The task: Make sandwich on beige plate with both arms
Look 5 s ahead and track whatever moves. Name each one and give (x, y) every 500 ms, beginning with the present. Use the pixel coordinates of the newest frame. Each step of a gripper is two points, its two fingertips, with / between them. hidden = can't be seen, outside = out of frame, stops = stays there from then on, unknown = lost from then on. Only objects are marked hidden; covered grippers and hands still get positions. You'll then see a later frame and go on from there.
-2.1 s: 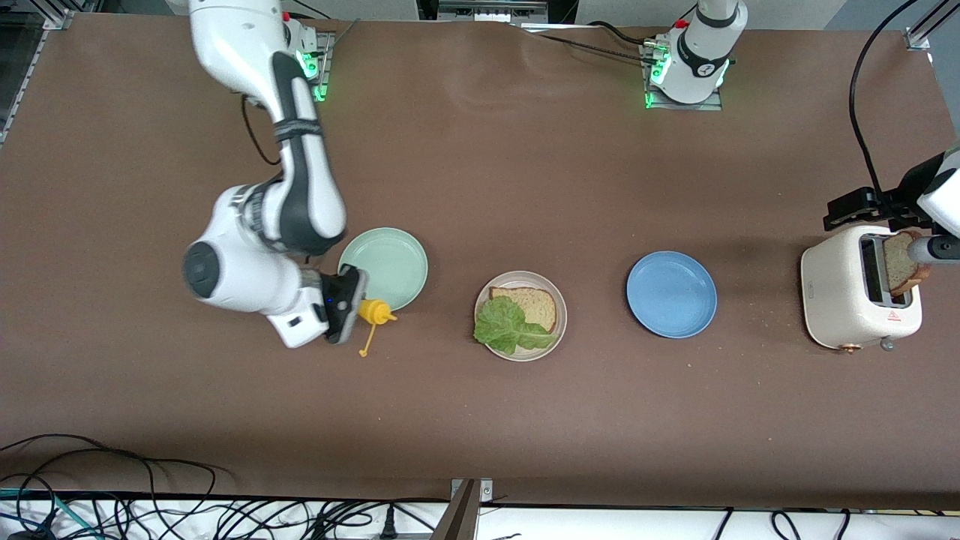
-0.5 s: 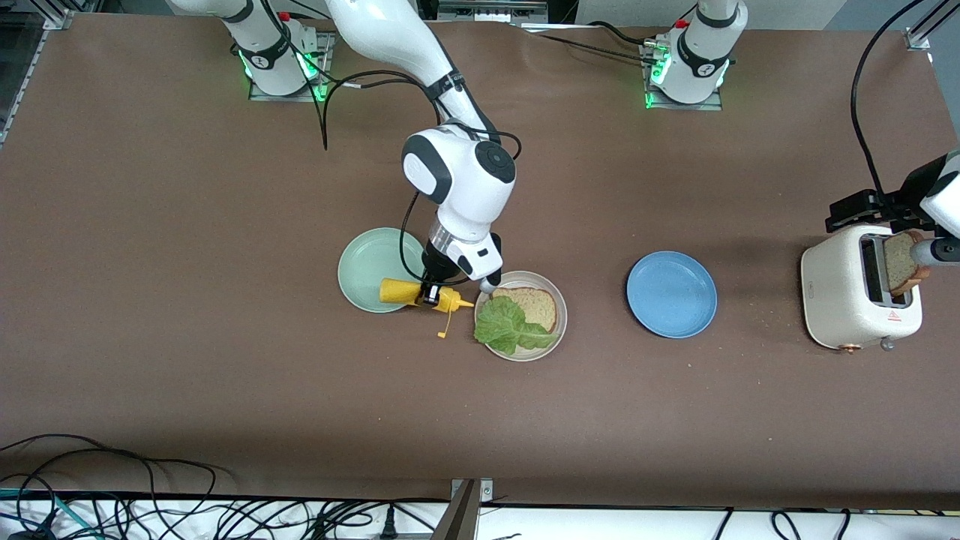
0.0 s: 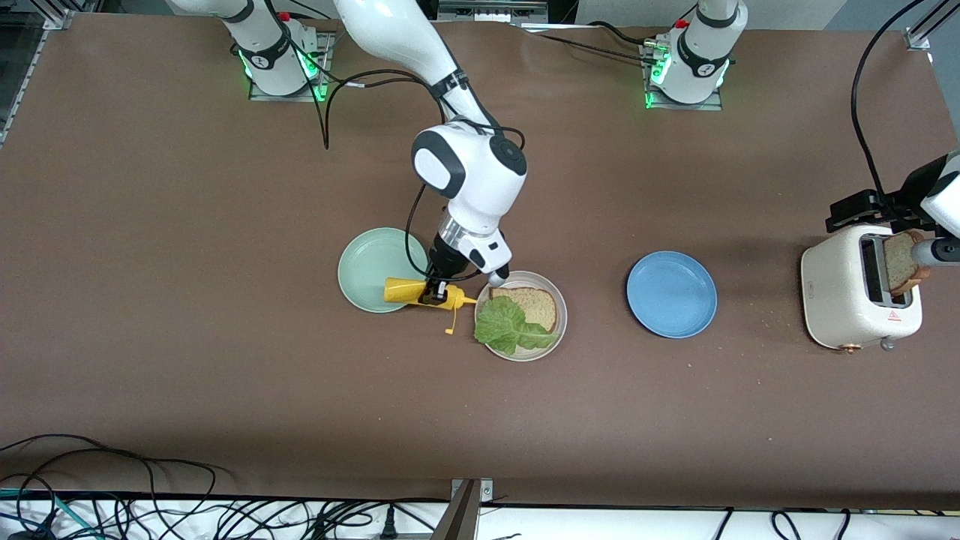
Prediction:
yellow mustard bottle: (420, 293) (423, 290) (412, 293) (390, 307) (374, 322) (340, 326) (289, 301) (265, 263) (268, 249) (280, 251) (290, 255)
robot's right gripper: (422, 304)/(422, 302) (426, 301)/(426, 299) (411, 303)/(412, 301) (393, 317)/(394, 314) (377, 330)/(379, 327) (351, 329)/(352, 326) (306, 297)/(306, 294) (276, 260)/(276, 257) (279, 246)/(279, 243) (294, 249)/(294, 246) (303, 257)/(303, 254)

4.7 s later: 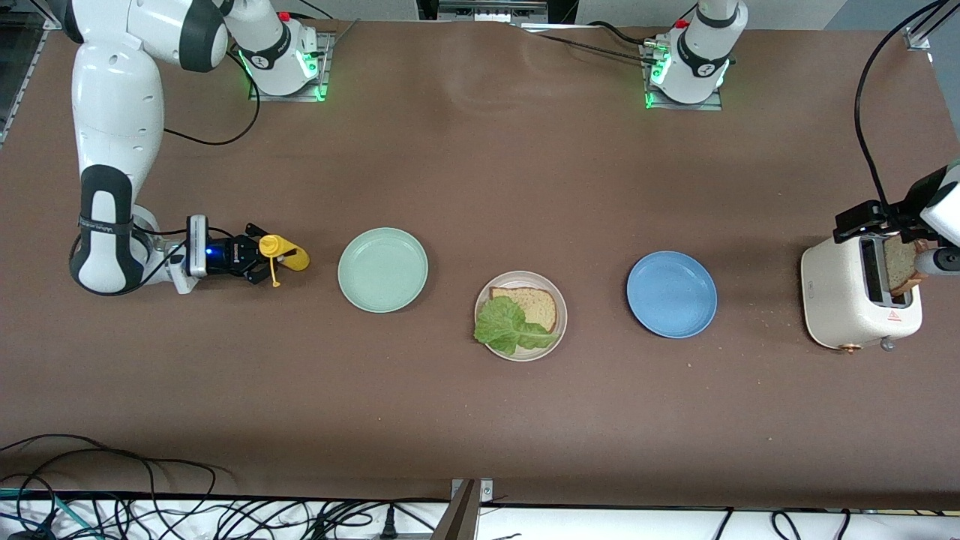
bread slice: (902, 264) (902, 264) (902, 264) (902, 264) (902, 264) (902, 264) (904, 264) (911, 266) (918, 272) (846, 276) (694, 277)
robot's left gripper: (837, 236)/(899, 237) (816, 235)/(878, 238) (812, 235)/(874, 239) (855, 236)/(920, 240) (895, 249)/(954, 257) (887, 260)/(940, 269) (886, 258)/(928, 266) (917, 259)/(924, 261) (958, 265)/outside (856, 266)/(861, 268) (702, 269)/(704, 272)
robot's right gripper: (296, 251)/(296, 248) (302, 260)/(302, 253) (283, 277)/(283, 240) (222, 270)/(216, 227) (197, 276)/(184, 233) (177, 272)/(166, 235) (171, 257)/(173, 230) (124, 231)/(144, 204) (98, 202)/(141, 186) (69, 181)/(123, 176) (65, 175)/(116, 175)

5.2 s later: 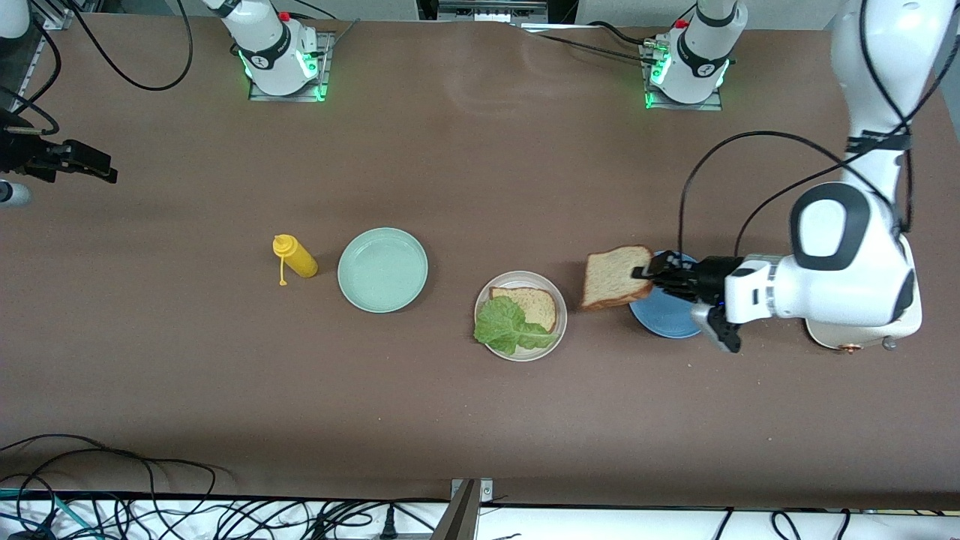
bread slice: (618, 278) (547, 285) (527, 298) (517, 306) stops
robot's left gripper: (636, 272)/(639, 274) (563, 281)/(565, 283) (538, 296)/(540, 297) (529, 302)/(532, 303) (530, 303)/(533, 305) (531, 305)/(546, 315) (541, 313)/(560, 326) (560, 327)/(583, 340) (613, 334)/(648, 347) (689, 317)/(731, 332) (746, 293)/(794, 306)
robot's right gripper: (55, 176)/(111, 177) (60, 186)/(115, 188) (49, 205)/(103, 208) (54, 193)/(108, 195) (50, 194)/(107, 196) outside/(64, 174) outside/(65, 175) (3, 174)/(67, 177) stops

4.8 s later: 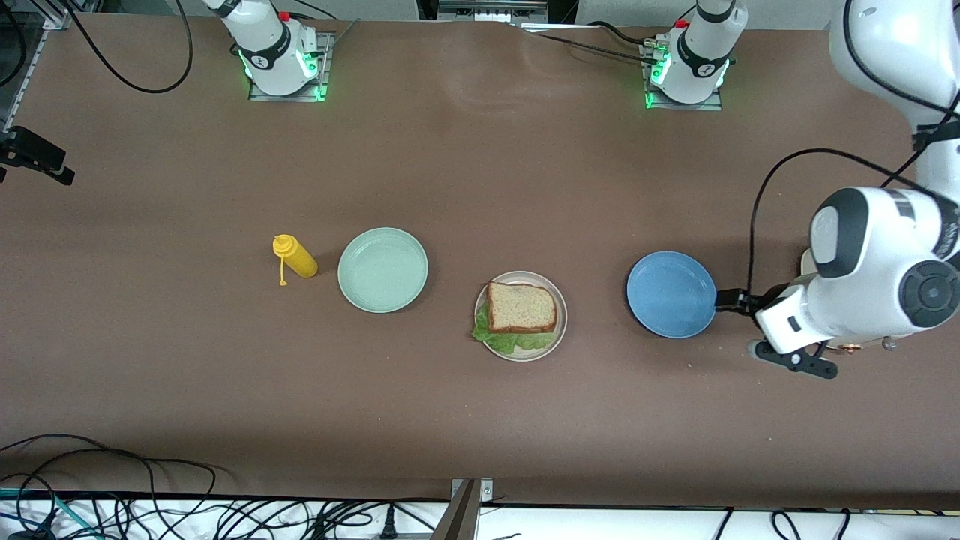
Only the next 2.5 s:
robot's left gripper: (721, 305)/(767, 319) (769, 278)/(820, 290) (800, 206)/(855, 217) (799, 170)/(855, 182) (817, 158)/(878, 169) (815, 159)/(877, 170)

